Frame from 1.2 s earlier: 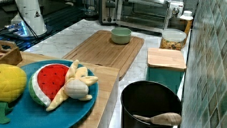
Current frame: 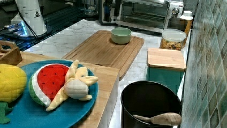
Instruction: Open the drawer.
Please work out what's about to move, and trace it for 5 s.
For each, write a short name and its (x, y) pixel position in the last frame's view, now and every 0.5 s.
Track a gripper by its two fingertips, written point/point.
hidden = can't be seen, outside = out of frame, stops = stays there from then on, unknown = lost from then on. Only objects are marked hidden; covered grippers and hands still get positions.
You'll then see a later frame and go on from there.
wooden drawer: hidden hidden hidden hidden hidden hidden hidden hidden hidden (60, 74) (67, 63)
black robot gripper: (106, 22)/(116, 16) (95, 29)/(107, 23) (84, 36)/(97, 31) (73, 43)/(88, 38) (73, 53)/(88, 47) (75, 62)/(90, 56) (73, 69)/(88, 64) (76, 67)/(91, 61) (78, 64)/(93, 59) (80, 62)/(96, 57) (88, 53)/(99, 49)

